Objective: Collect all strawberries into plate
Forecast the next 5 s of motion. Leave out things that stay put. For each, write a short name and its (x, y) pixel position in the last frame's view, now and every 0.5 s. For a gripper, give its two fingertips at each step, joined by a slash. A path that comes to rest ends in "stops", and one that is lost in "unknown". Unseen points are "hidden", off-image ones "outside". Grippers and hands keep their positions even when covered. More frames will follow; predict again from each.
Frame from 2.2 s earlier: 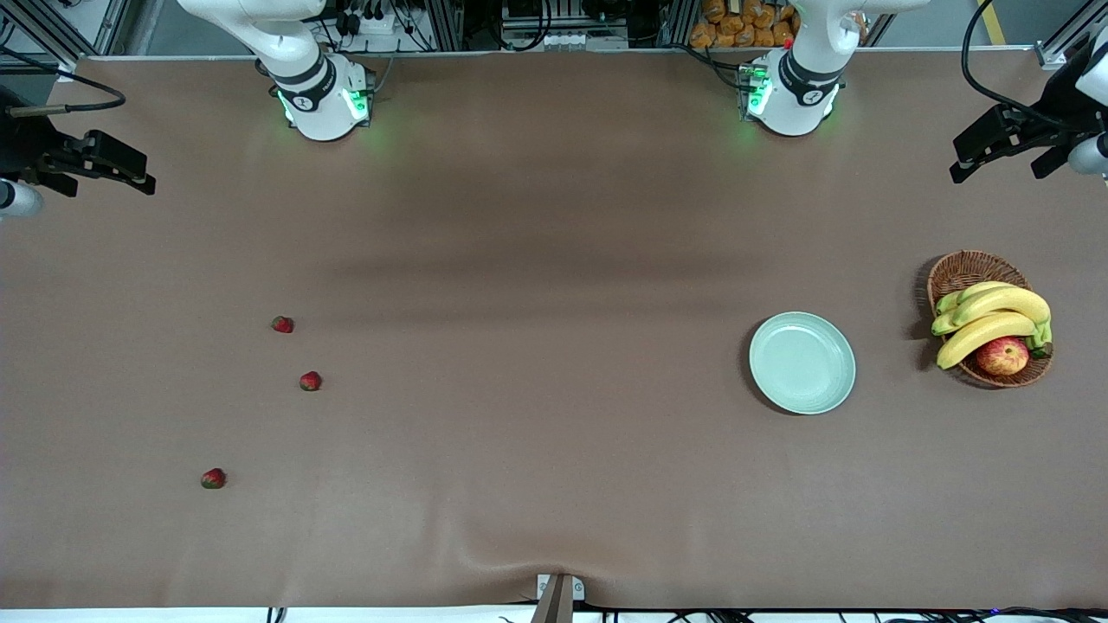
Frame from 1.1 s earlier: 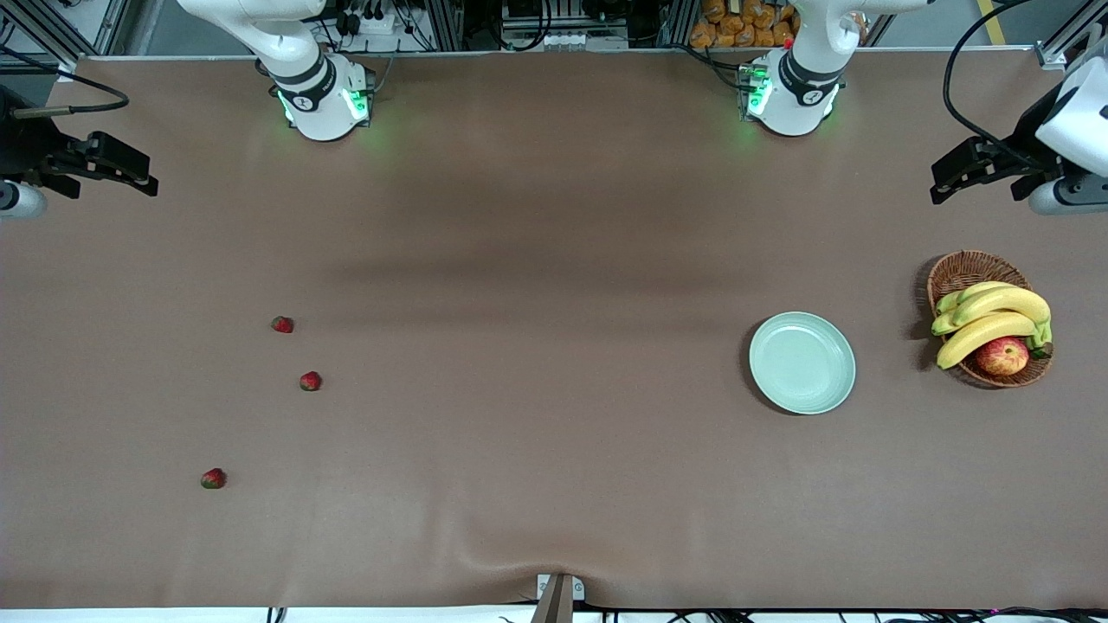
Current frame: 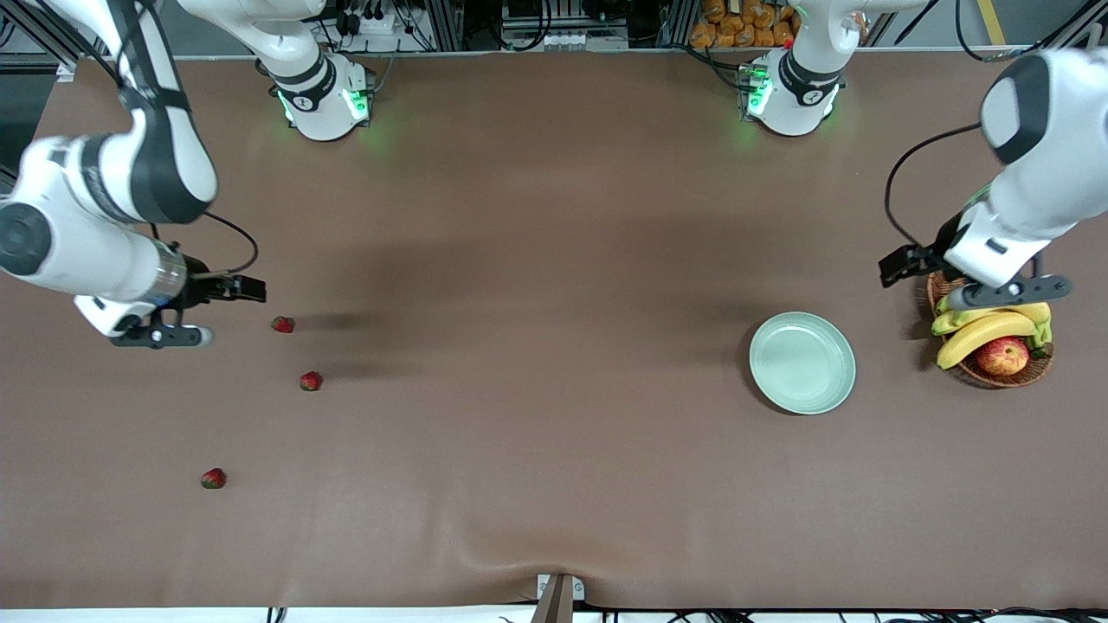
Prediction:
red strawberry: (282, 324) (282, 324) (282, 324) (282, 324) (282, 324) (282, 324) (287, 323) (294, 323) (300, 322) (365, 313) (449, 301)
robot's left gripper: (886, 283)/(943, 277) (869, 326)/(917, 317) (861, 355)/(902, 342) (862, 362)/(902, 347) (835, 365)/(867, 348) (805, 362)/(817, 355) (755, 365)/(764, 357) (717, 370)/(727, 358) (689, 380)/(712, 346) (680, 381)/(701, 344) (679, 385)/(696, 346)
robot's right gripper: (210, 297)/(261, 296) (240, 331)/(285, 329) (250, 331)/(295, 322) (252, 330)/(296, 317) (258, 331)/(297, 319) (264, 332)/(296, 322) (274, 330)/(289, 325) (271, 329)/(286, 325) (282, 330)/(298, 325) (356, 323)/(371, 315) (441, 307)/(454, 296)

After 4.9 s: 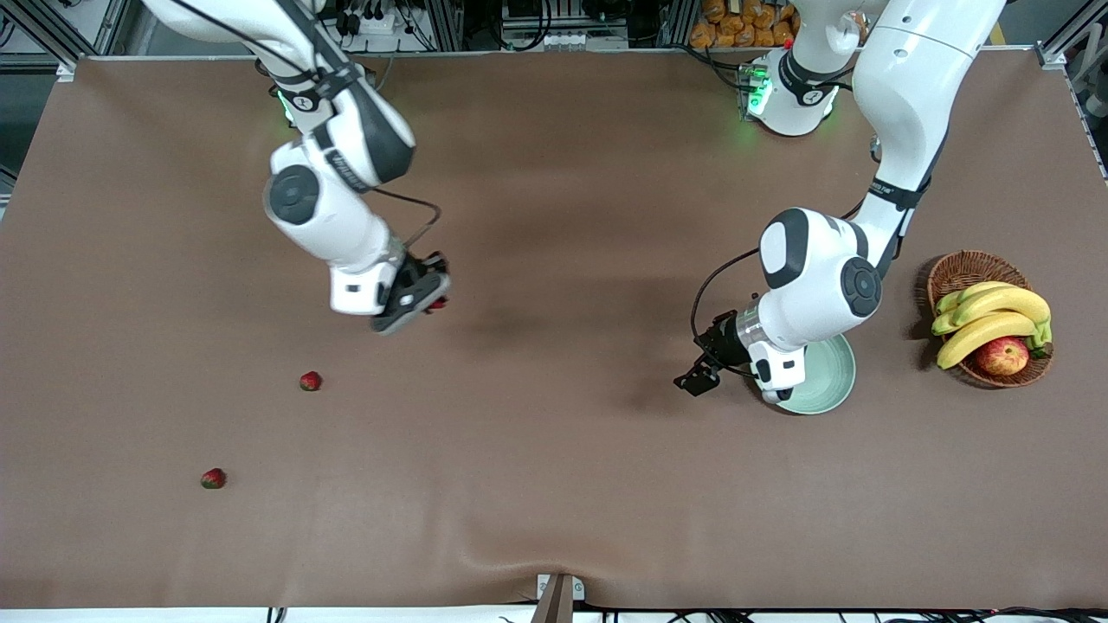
red strawberry: (436, 301) (530, 302) (584, 315) (615, 318) (615, 326) stops
robot's left gripper: (679, 384)/(696, 345) (693, 384)/(709, 344) (732, 381)/(747, 338) (741, 383)/(755, 339) (735, 380)/(750, 336) (702, 358)/(723, 317) (641, 338)/(668, 302) (616, 344)/(643, 308) (612, 345)/(637, 309) stops
robot's right gripper: (427, 309)/(440, 299) (521, 310)/(534, 299) (587, 323)/(599, 312) (611, 326)/(623, 316) (605, 342)/(625, 325) (545, 376)/(586, 350) (430, 387)/(476, 370) (311, 371)/(359, 369) (273, 373)/(316, 386) (283, 374)/(323, 390) (289, 372)/(328, 388)

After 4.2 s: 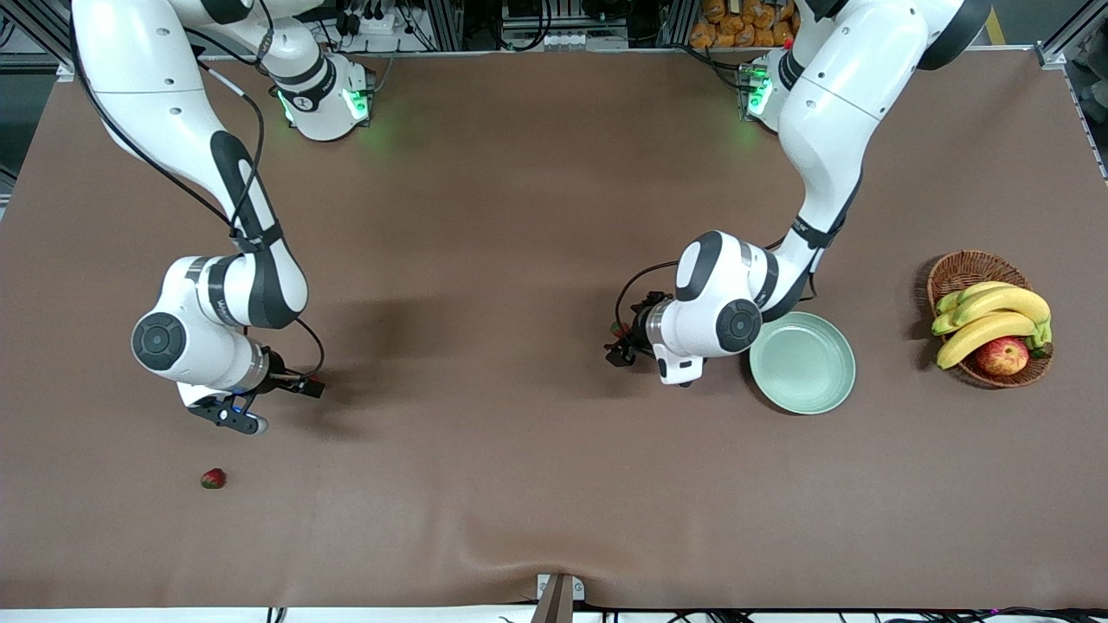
red strawberry: (618, 329) (618, 329) (618, 330) (628, 333) (680, 345) (729, 355) (756, 353) (783, 352) (802, 351) hidden hidden
red strawberry: (310, 381) (310, 381) (310, 381) (313, 380) (329, 379) (356, 375) (445, 358) (535, 342) (594, 332) (588, 336) (583, 341)
robot's left gripper: (608, 348)/(632, 311) (607, 347)/(629, 311) (608, 343)/(627, 311) (611, 335)/(618, 321) (637, 351)/(643, 337) (724, 358)/(731, 344) (797, 366)/(806, 352) (797, 364)/(806, 350) (809, 381)/(834, 341) (788, 373)/(816, 335) (742, 364)/(770, 325)
robot's right gripper: (276, 375)/(318, 389) (288, 372)/(327, 388) (289, 372)/(328, 388) (302, 377)/(321, 385) (307, 378)/(320, 384) (348, 377)/(361, 381) (424, 363)/(436, 366) (548, 338)/(561, 341) (596, 337)/(609, 339) (598, 341)/(611, 344) (573, 355)/(610, 365)

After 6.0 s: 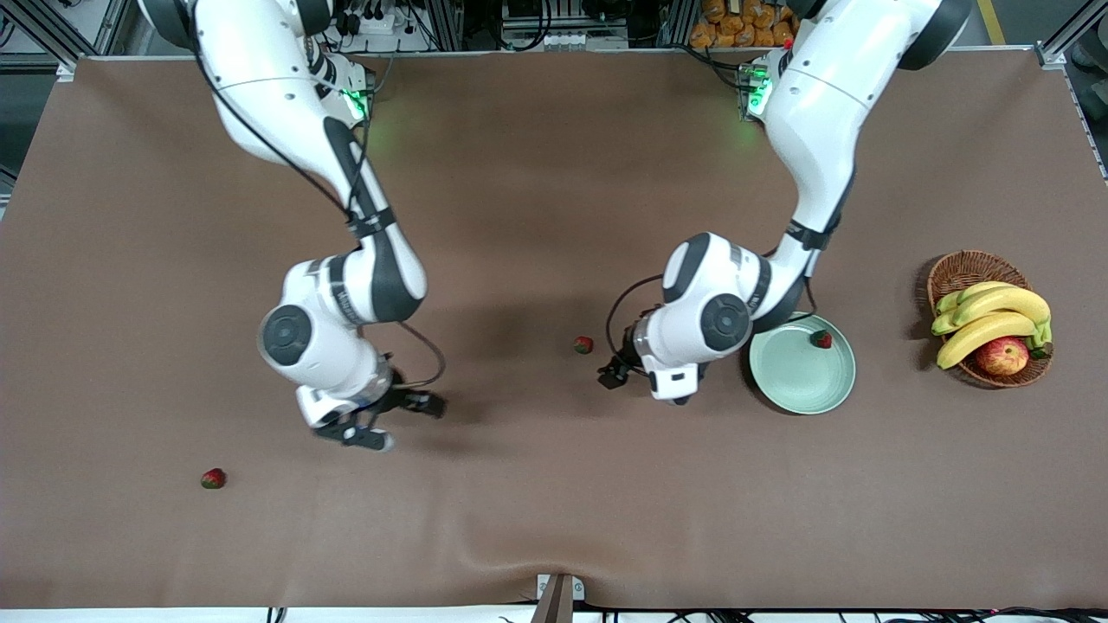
red strawberry: (583, 344) (583, 344) (583, 344) (583, 344) (583, 344) (583, 344) (583, 344) (583, 344) (585, 346) (596, 355) (635, 362)
robot's left gripper: (603, 372)/(627, 334) (581, 363)/(606, 327) (572, 359)/(597, 324) (575, 360)/(600, 325) (571, 357)/(596, 322) (571, 357)/(595, 324) (570, 354)/(591, 325) (572, 349)/(586, 331) (575, 349)/(585, 335) (580, 362)/(590, 347) (621, 368)/(631, 352)
robot's right gripper: (397, 403)/(441, 412) (277, 440)/(329, 438) (175, 456)/(231, 450) (175, 484)/(230, 478) (173, 489)/(225, 491) (184, 487)/(233, 492) (181, 485)/(227, 490) (189, 488)/(220, 491) (196, 484)/(226, 487) (207, 486)/(223, 488) (232, 485)/(249, 486)

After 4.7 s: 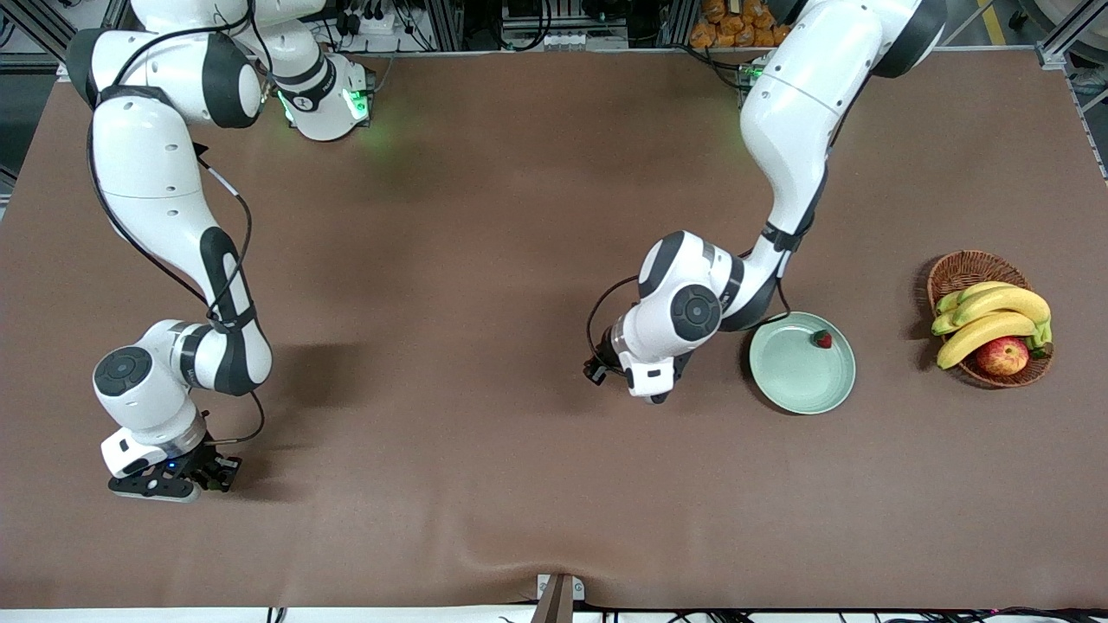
red strawberry: (601, 358) (659, 364) (721, 364) (780, 362) (799, 365) (779, 365) (772, 365) hidden (772, 365) stops
robot's left gripper: (589, 366)/(598, 351) (647, 368)/(657, 352) (713, 362)/(723, 346) (782, 366)/(794, 350) (798, 374)/(823, 344) (791, 380)/(822, 343) (758, 377)/(793, 341) (729, 383)/(761, 345) (668, 393)/(695, 353) (625, 383)/(648, 343) (608, 370)/(621, 326)
robot's right gripper: (208, 486)/(224, 488) (257, 480)/(273, 480) (348, 459)/(364, 456) (448, 423)/(463, 415) (532, 383)/(546, 373) (574, 364)/(587, 353) (605, 350)/(616, 339) (583, 369)/(614, 341) (524, 383)/(564, 353) (391, 361)/(438, 339) (214, 296)/(270, 285)

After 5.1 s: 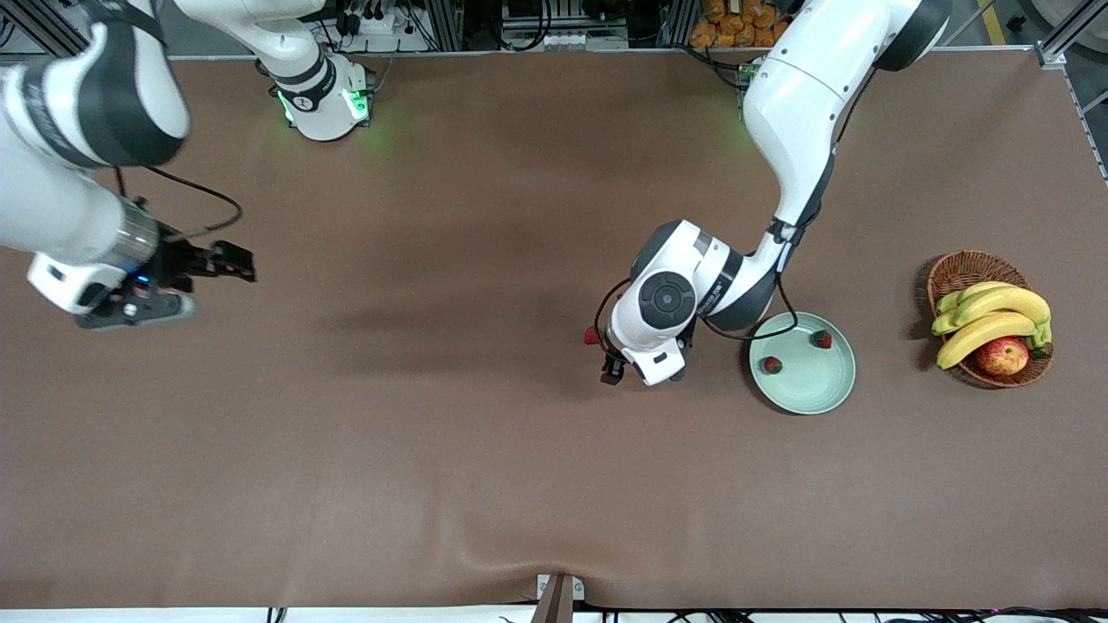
red strawberry: (592, 336) (592, 336) (592, 336) (592, 336) hidden hidden hidden (725, 358) (772, 355) (794, 353) (803, 353)
robot's left gripper: (607, 368)/(617, 323) (606, 359)/(608, 314) (599, 357)/(593, 314) (598, 354)/(591, 311) (595, 349)/(590, 321) (598, 358)/(595, 342) (661, 375)/(659, 358) (722, 368)/(724, 350) (770, 363)/(775, 347) (790, 362)/(796, 347) (800, 368)/(809, 343)
robot's right gripper: (191, 285)/(248, 275) (89, 253)/(159, 247) (59, 226)/(130, 225) (55, 205)/(125, 209) (54, 212)/(124, 216) stops

